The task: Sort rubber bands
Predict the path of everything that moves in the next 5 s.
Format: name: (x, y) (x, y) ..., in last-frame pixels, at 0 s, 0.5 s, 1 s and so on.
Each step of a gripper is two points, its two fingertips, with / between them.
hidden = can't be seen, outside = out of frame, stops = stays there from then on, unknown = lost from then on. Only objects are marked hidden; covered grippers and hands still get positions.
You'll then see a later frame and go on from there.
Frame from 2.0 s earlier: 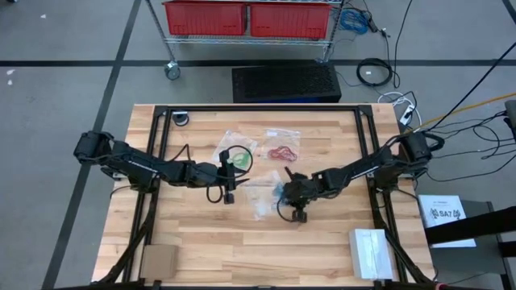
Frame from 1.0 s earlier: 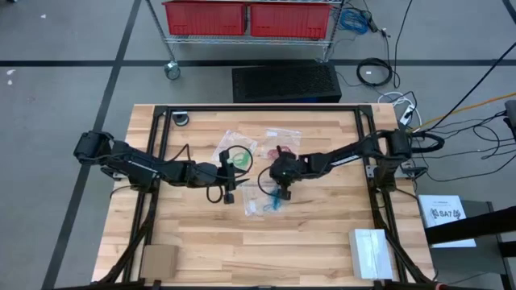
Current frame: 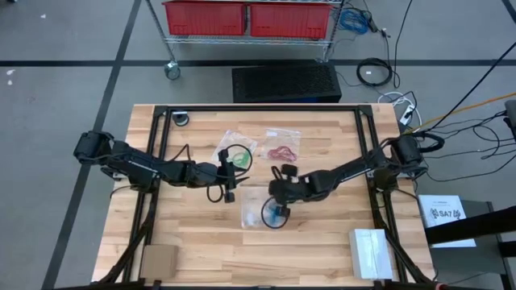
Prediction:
clear bag of blue rubber bands: (262, 207) (262, 207) (260, 200) (256, 195) (254, 194) (255, 199) (256, 204) (257, 203) (258, 202) (257, 197) (255, 191)
robot's left gripper: (248, 170)/(249, 177) (248, 171)/(249, 177) (246, 170)/(247, 176) (237, 180)/(237, 187) (227, 188)/(227, 194) (231, 181)/(232, 187) (242, 178)/(243, 184) (232, 166)/(232, 167) (232, 172)/(232, 173) (234, 170)/(234, 170) (237, 164)/(237, 165)
robot's right gripper: (273, 190)/(273, 189) (258, 193)/(258, 193) (265, 174)/(265, 174) (289, 182)/(289, 182) (285, 182)/(285, 182) (282, 195)/(282, 195) (275, 218)/(275, 218) (254, 195)/(254, 191) (250, 186)/(251, 177) (251, 192)/(251, 189) (260, 177)/(260, 177)

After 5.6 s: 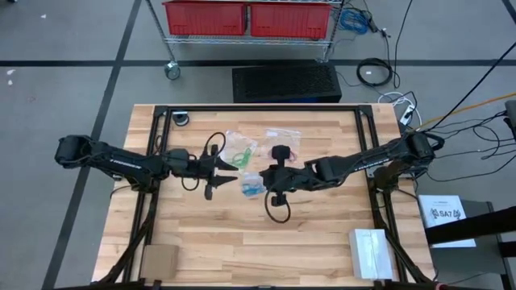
robot's left gripper: (239, 170)/(238, 178) (246, 171)/(245, 180) (246, 175)/(246, 176) (245, 181)/(245, 181) (245, 181)/(245, 181) (245, 181)/(245, 181) (245, 180)/(245, 180) (245, 180)/(245, 180) (245, 180)/(245, 180) (245, 180)/(245, 180) (245, 172)/(245, 177)
robot's right gripper: (260, 172)/(260, 172) (260, 172)/(260, 172) (262, 173)/(262, 173) (252, 185)/(253, 178) (246, 186)/(247, 177) (245, 181)/(246, 174) (248, 181)/(248, 180) (261, 183)/(261, 182) (276, 181)/(276, 180) (284, 177)/(284, 176) (280, 175)/(282, 167)

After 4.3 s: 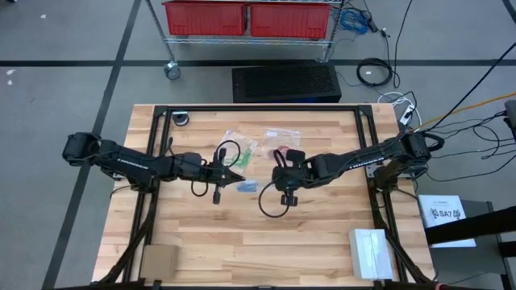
clear bag of blue rubber bands: (252, 184) (253, 184) (255, 178) (255, 178) (258, 190) (260, 200) stops
clear bag of green rubber bands: (235, 151) (235, 151) (235, 151) (235, 151) (235, 151) (235, 151) (235, 151) (235, 156) (235, 161) (229, 171) (222, 179)
clear bag of red rubber bands: (281, 146) (281, 146) (281, 146) (281, 146) (281, 146) (281, 146) (281, 146) (290, 158) (301, 171) (311, 191) (312, 204)
robot's left gripper: (245, 180)/(245, 180) (245, 179)/(245, 180) (244, 163)/(245, 170) (237, 163)/(237, 165) (235, 161)/(235, 162) (230, 153)/(231, 154) (234, 152)/(234, 152) (236, 161)/(236, 162) (233, 171)/(233, 172) (227, 183)/(227, 183) (232, 186)/(232, 187)
robot's right gripper: (281, 178)/(281, 178) (282, 174)/(283, 171) (276, 174)/(279, 164) (272, 182)/(272, 181) (274, 200)/(274, 200) (276, 185)/(276, 185) (286, 141)/(286, 141) (285, 153)/(285, 153) (304, 171)/(304, 171) (317, 191)/(317, 191) (311, 202)/(311, 202)

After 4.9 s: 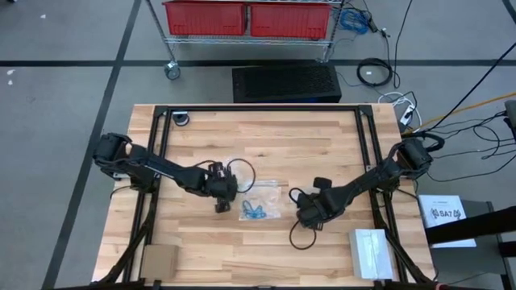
clear bag of green rubber bands: (223, 179) (219, 182) (214, 192) stops
robot's left gripper: (228, 187)/(228, 187) (227, 195)/(227, 195) (215, 206)/(215, 206) (217, 189)/(217, 189) (222, 189)/(222, 189) (222, 189)/(222, 190) (225, 191)/(225, 191) (226, 193)/(226, 193) (227, 193)/(227, 193) (233, 195)/(233, 195) (241, 178)/(241, 178)
robot's right gripper: (312, 203)/(312, 203) (310, 201)/(310, 201) (310, 201)/(310, 201) (298, 197)/(298, 197) (299, 192)/(299, 192) (300, 184)/(300, 184) (273, 187)/(273, 187) (276, 184)/(276, 184) (277, 180)/(277, 180) (276, 178)/(276, 178) (305, 163)/(305, 163)

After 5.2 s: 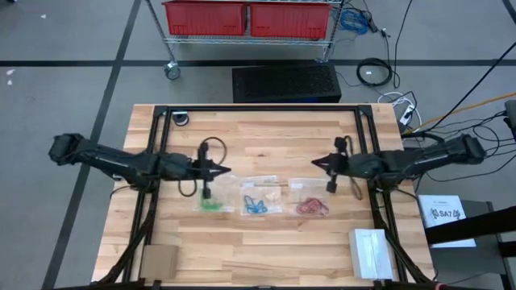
robot's left gripper: (231, 171)/(231, 171) (213, 165)/(213, 165) (205, 163)/(205, 164) (201, 158)/(201, 158) (198, 147)/(198, 148) (192, 139)/(192, 139) stops
robot's right gripper: (311, 162)/(311, 162) (326, 155)/(326, 155) (330, 152)/(330, 152) (324, 157)/(324, 157) (323, 154)/(323, 154) (326, 146)/(326, 146) stops

